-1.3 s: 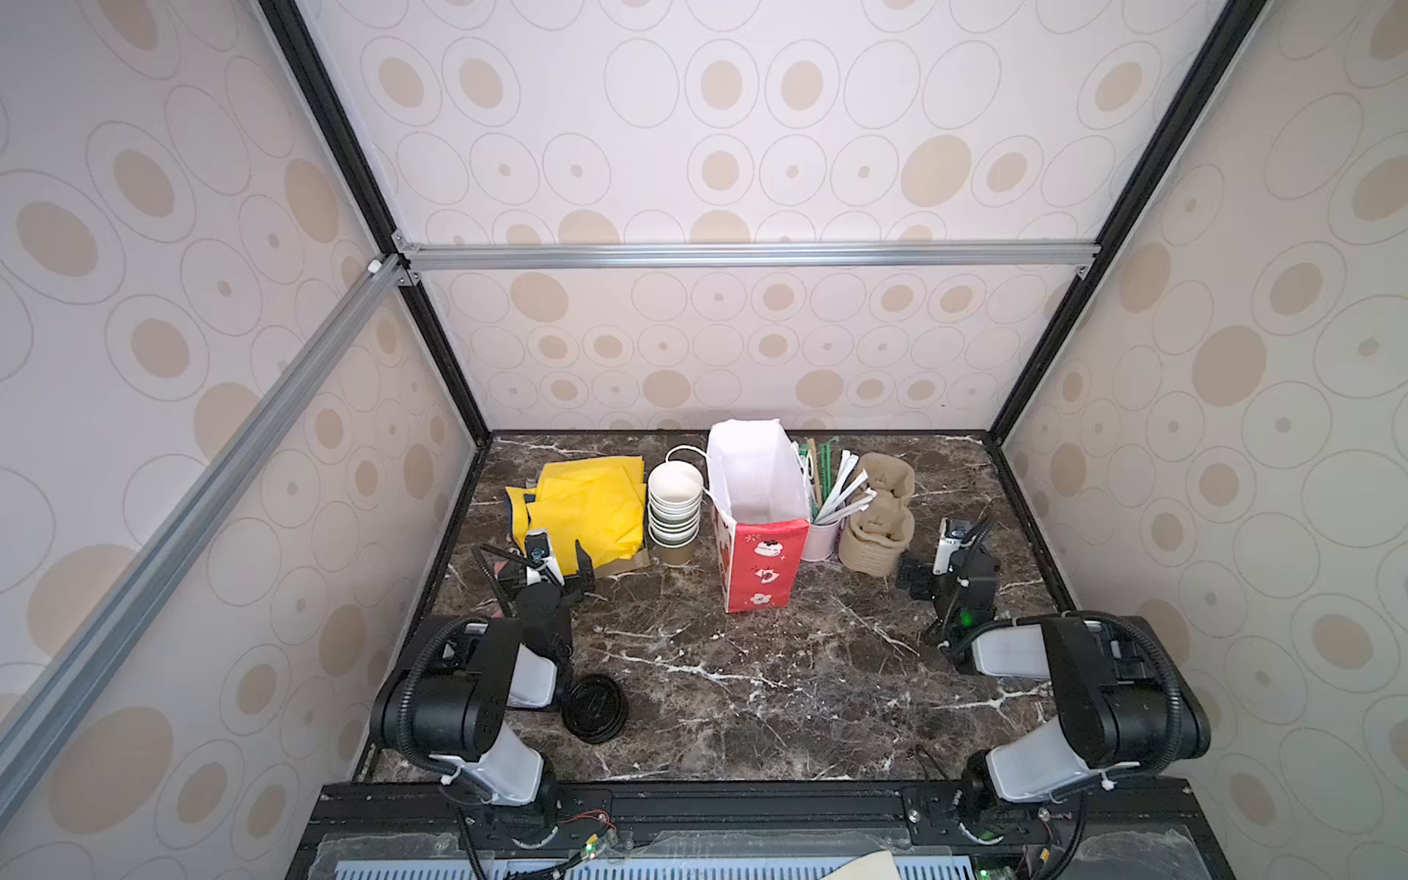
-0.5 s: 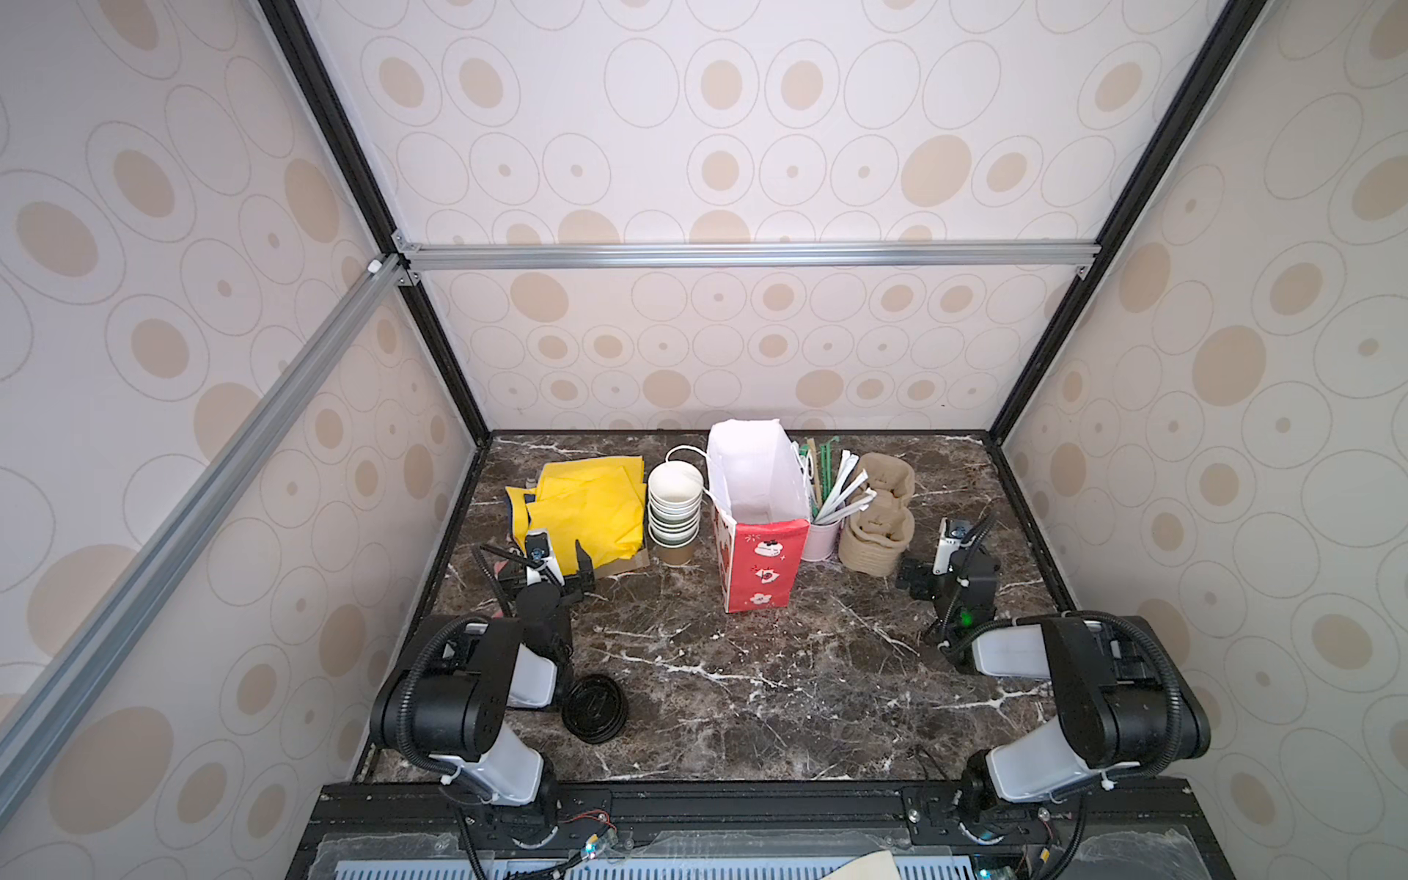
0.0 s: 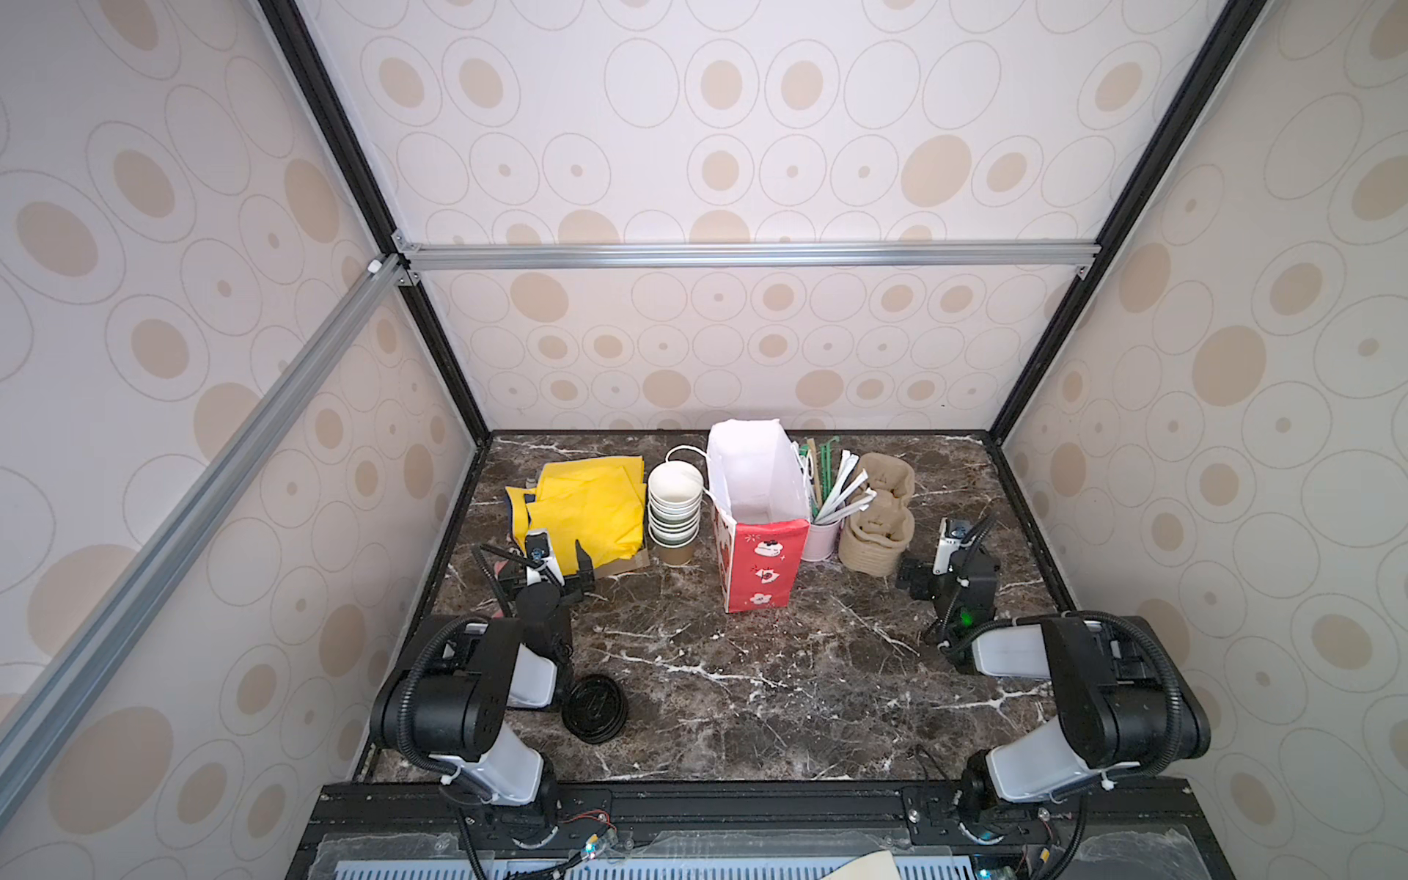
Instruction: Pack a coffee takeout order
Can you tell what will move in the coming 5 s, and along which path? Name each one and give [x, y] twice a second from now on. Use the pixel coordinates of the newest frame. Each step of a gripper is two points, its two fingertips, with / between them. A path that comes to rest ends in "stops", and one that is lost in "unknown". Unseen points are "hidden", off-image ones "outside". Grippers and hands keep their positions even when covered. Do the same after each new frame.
robot's left gripper: [517, 553]/[574, 543] [485, 548]/[548, 530] [519, 482]/[576, 465] [599, 482]/[641, 466] [629, 475]/[668, 467] [646, 475]/[663, 474] [653, 478]/[654, 478] [638, 490]/[640, 490] stops
robot's right gripper: [903, 552]/[957, 557] [950, 532]/[1010, 552] [954, 536]/[1006, 563] [954, 561]/[1003, 593] [963, 580]/[1012, 614] [965, 585]/[1016, 619] [965, 588]/[1014, 620] [965, 586]/[1014, 618] [968, 579]/[1018, 610] stops

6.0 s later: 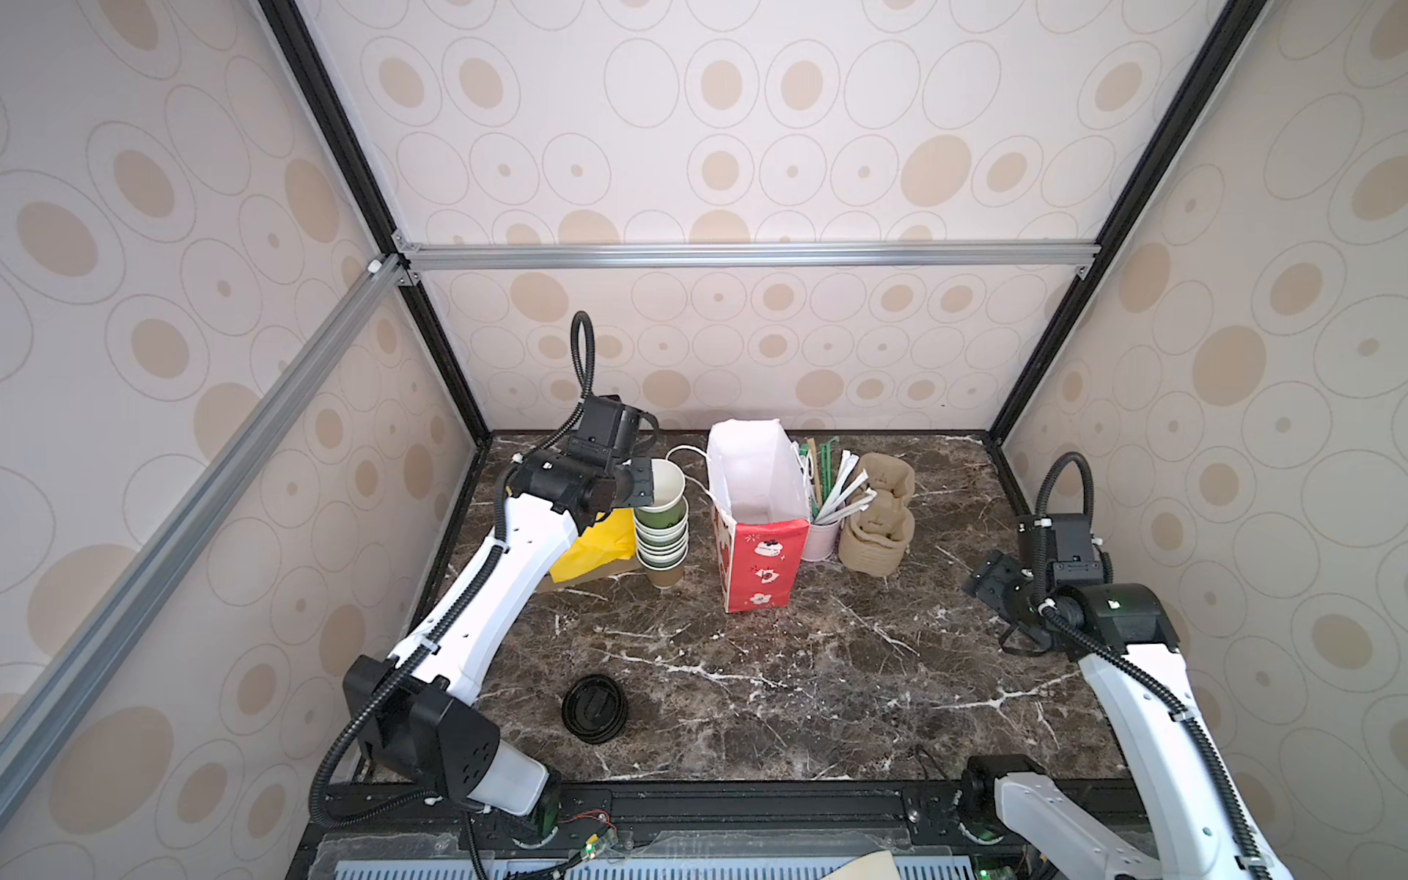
green paper cup with white interior: [658, 493] [645, 458] [667, 543] [718, 644] [744, 683] stops
robot's left gripper: [629, 481]/[630, 481] [607, 450]/[609, 449] [644, 517]/[646, 519] [723, 628]/[724, 630] [741, 648]/[742, 649] [741, 648]/[746, 658] [723, 568]/[752, 602] [588, 552]/[627, 542] [485, 589]/[518, 558] [451, 594]/[482, 561] [435, 586]/[468, 553]
robot's right gripper: [978, 577]/[1027, 613] [979, 567]/[1029, 600] [980, 567]/[1033, 597] [983, 546]/[1037, 575] [989, 569]/[1043, 601] [993, 580]/[1048, 614] [968, 580]/[1014, 605] [752, 660]/[782, 619] [627, 701]/[667, 664] [606, 694]/[641, 679] [612, 696]/[625, 692]

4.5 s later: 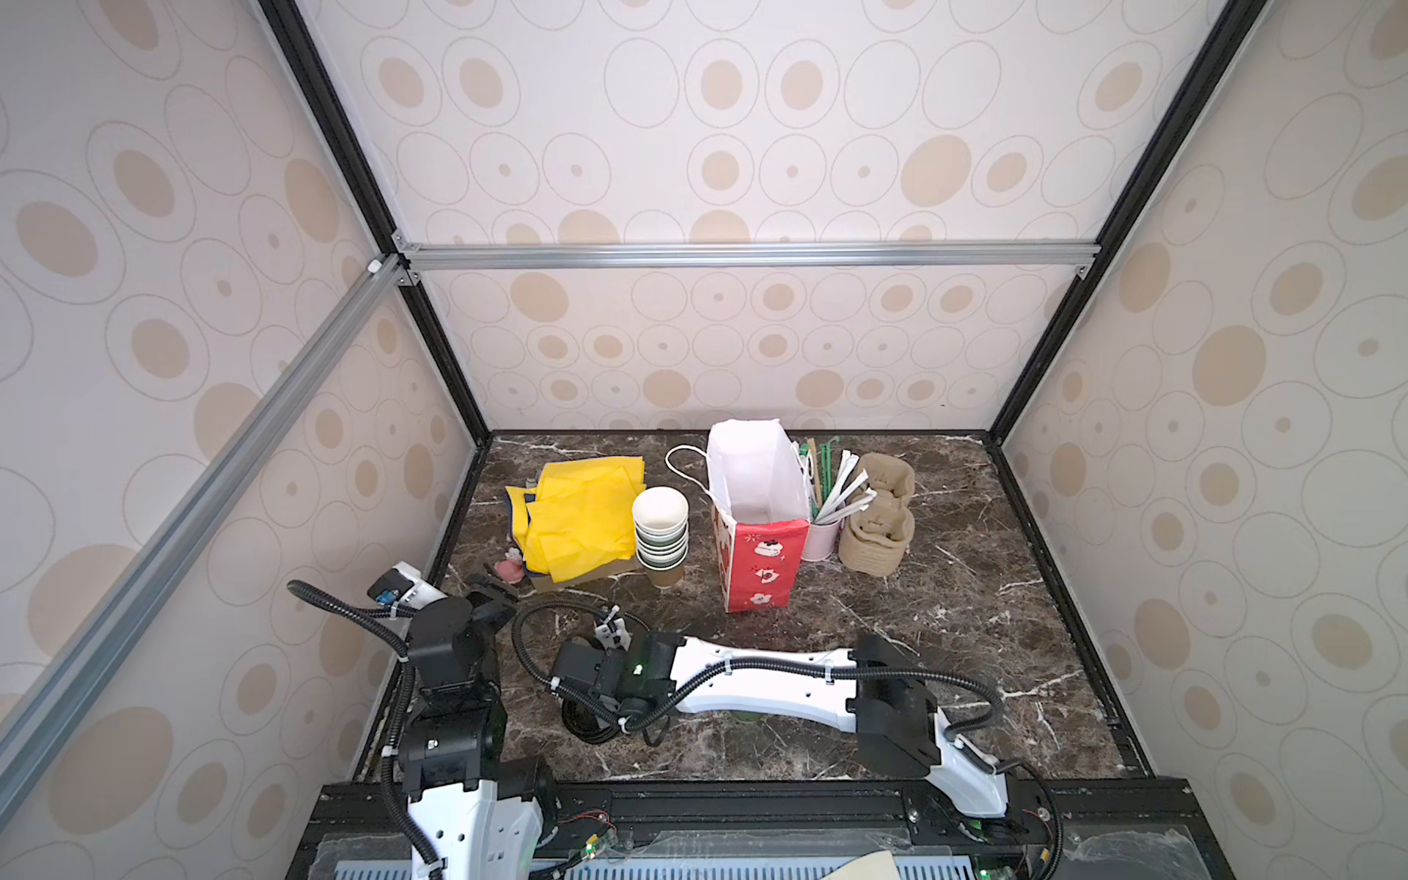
black plastic lid: [594, 706] [598, 702] [602, 698] [634, 680] [672, 659] [711, 638] [691, 631] [668, 623] [655, 617] stops
robot's left gripper: [451, 594]/[482, 561] [435, 586]/[468, 553] [438, 585]/[469, 554] [454, 581]/[487, 552] [491, 570]/[525, 548] [592, 590]/[614, 580] [642, 612]/[660, 602] [650, 613]/[662, 604] [655, 612]/[661, 607] [650, 609]/[655, 605] [646, 622]/[650, 617]
robot's right gripper: [606, 694]/[641, 679] [612, 696]/[625, 692] [628, 685]/[632, 684] [631, 678]/[635, 677] [651, 663]/[657, 662] [740, 627]/[747, 626] [725, 611]/[732, 609] [692, 610]/[700, 608] [679, 605]/[687, 602] [666, 606]/[696, 596] [710, 658]/[731, 618]

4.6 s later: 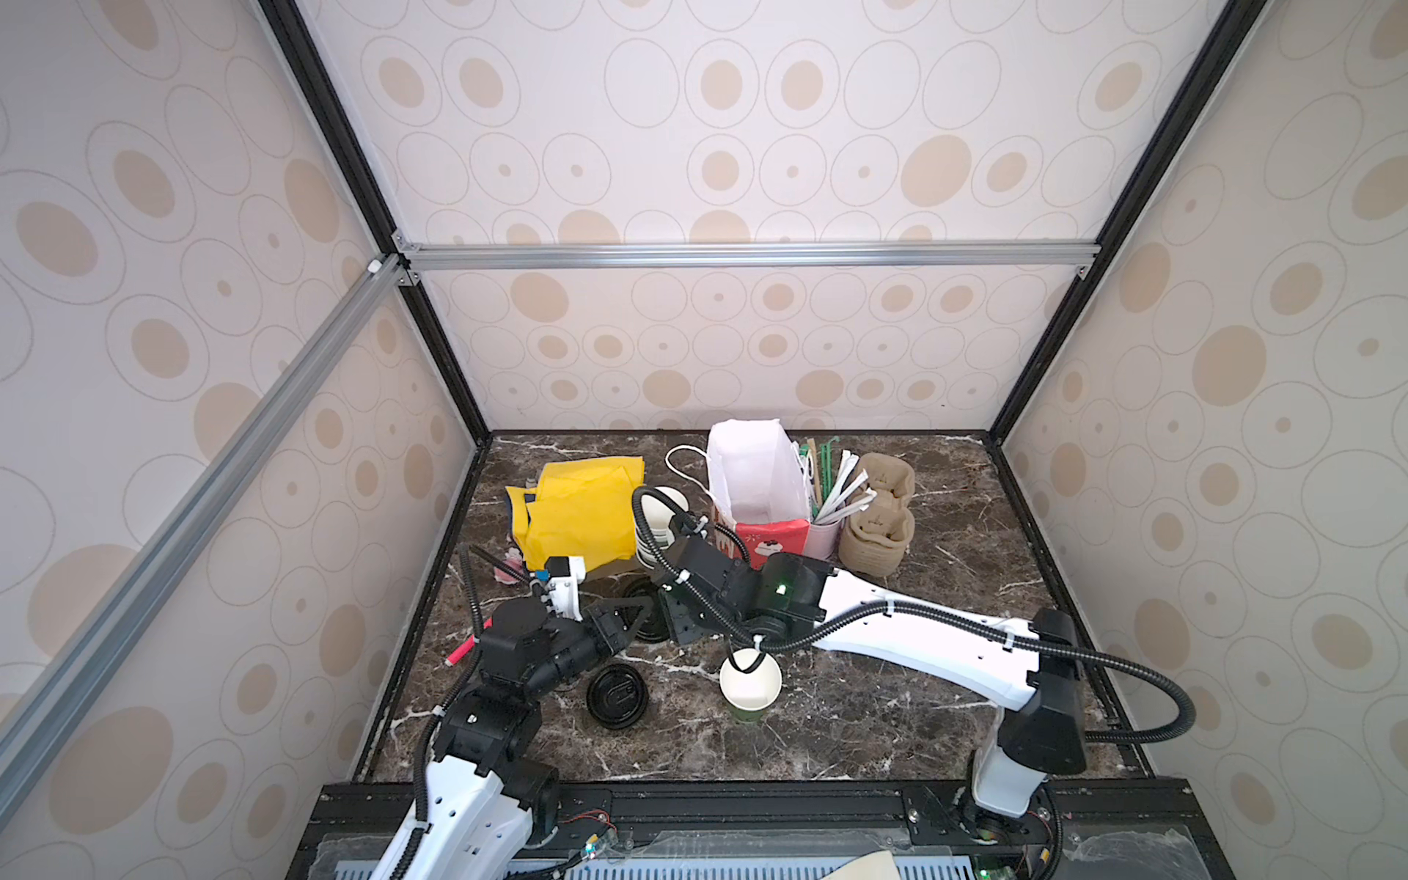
black plastic lid: [645, 609] [647, 622] [649, 635] [651, 645] [651, 645] [675, 642] [722, 639] [750, 643] [778, 646] stops
robot's left gripper: [648, 608]/[653, 604] [647, 626]/[651, 620] [651, 648]/[654, 641] [652, 649]/[655, 642] [650, 649]/[653, 641] [629, 629]/[636, 602] [627, 512]/[656, 517] [739, 568]/[763, 616] [765, 631]/[774, 700] stops
robot's right gripper: [666, 604]/[700, 592] [703, 681]/[717, 635] [669, 693]/[662, 658] [654, 653]/[647, 640] [660, 645]/[658, 639] [671, 646]/[671, 637] [738, 660]/[744, 647] [794, 639]/[799, 633] [781, 667]/[784, 661] [769, 673]/[771, 667] [766, 675]/[767, 668]

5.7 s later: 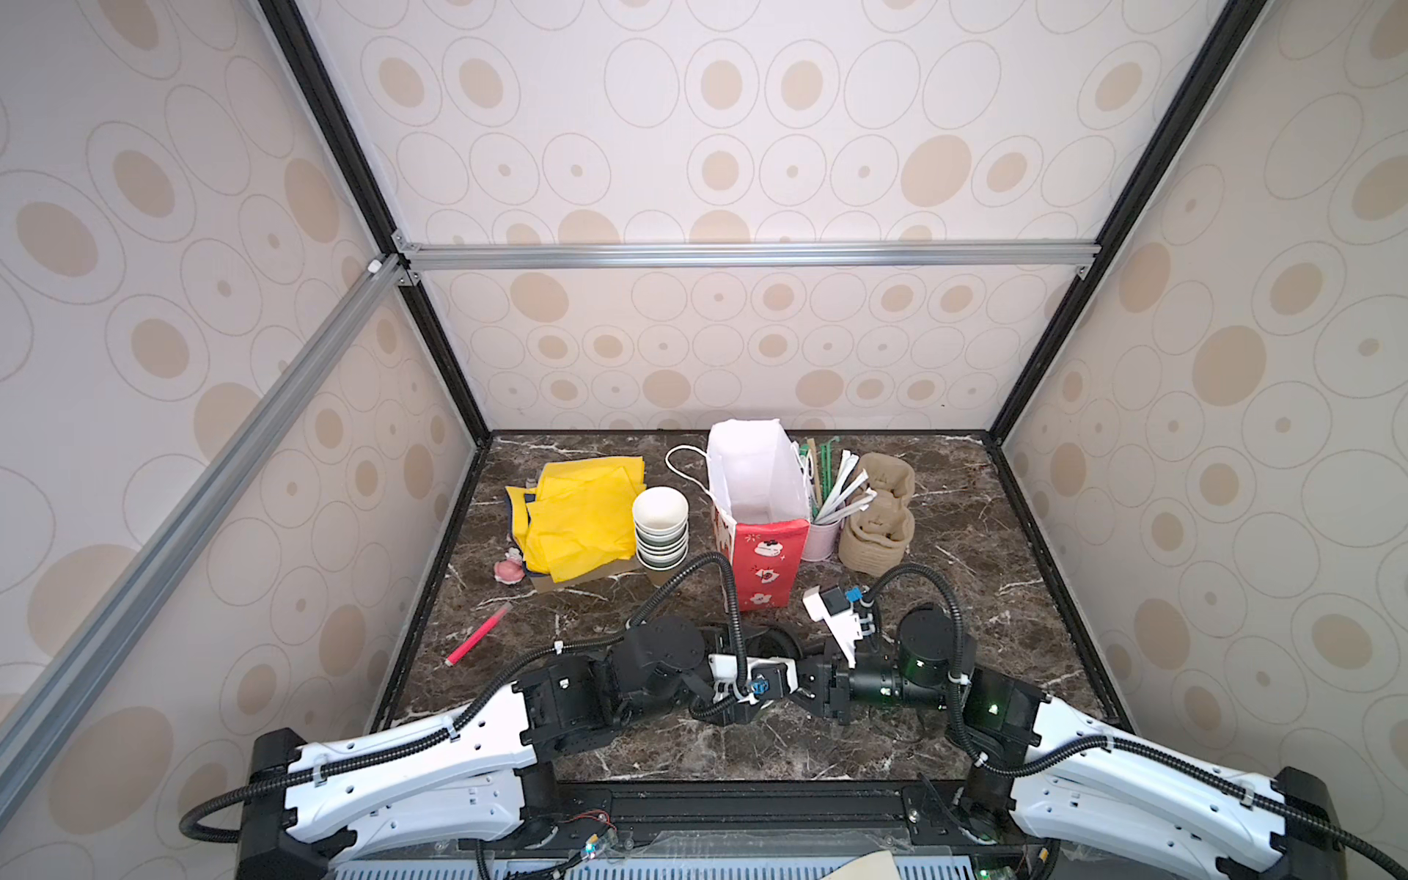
black plastic lid: [768, 653] [766, 656] [761, 669] [759, 675] [754, 674] [754, 666] [753, 672] stops
robot's right gripper: [762, 676]/[766, 666] [782, 662]/[796, 640] [852, 644]/[883, 637] [877, 646]/[909, 640] [883, 649]/[915, 643] [884, 648]/[916, 643] [890, 652]/[922, 648] [892, 651]/[925, 647] [889, 655]/[921, 651] [821, 688]/[844, 690] [779, 676]/[793, 685]

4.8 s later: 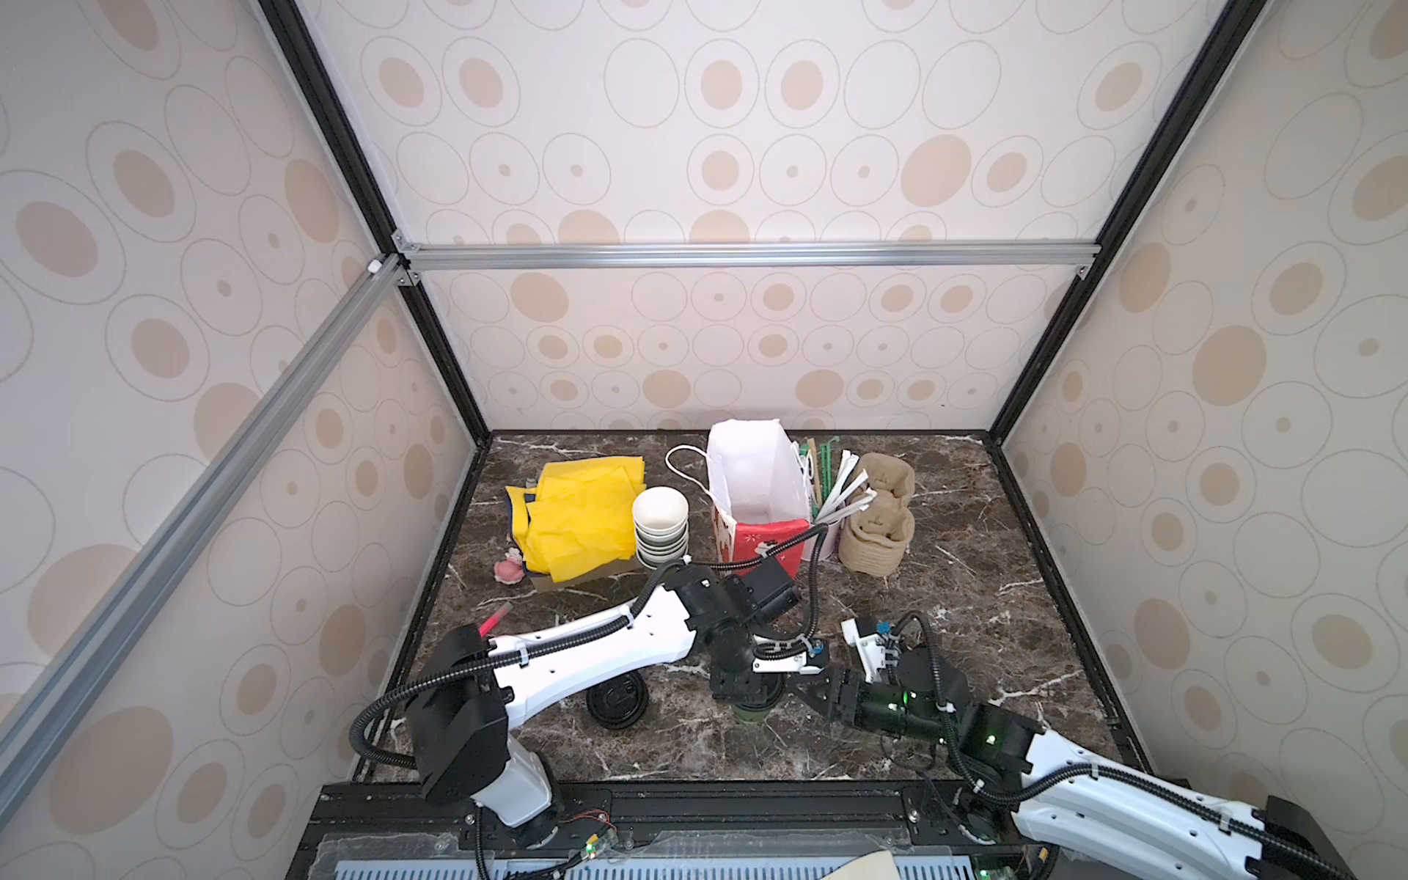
robot's left gripper: [755, 657]/[754, 702] [755, 656]/[755, 706] [774, 641]/[775, 703] [725, 603]/[764, 629] [701, 649]/[731, 648] [714, 664]/[741, 662] [729, 667]/[747, 666] [712, 665]/[744, 665] [703, 651]/[729, 650] [707, 717]/[725, 714] [723, 715]/[738, 710]

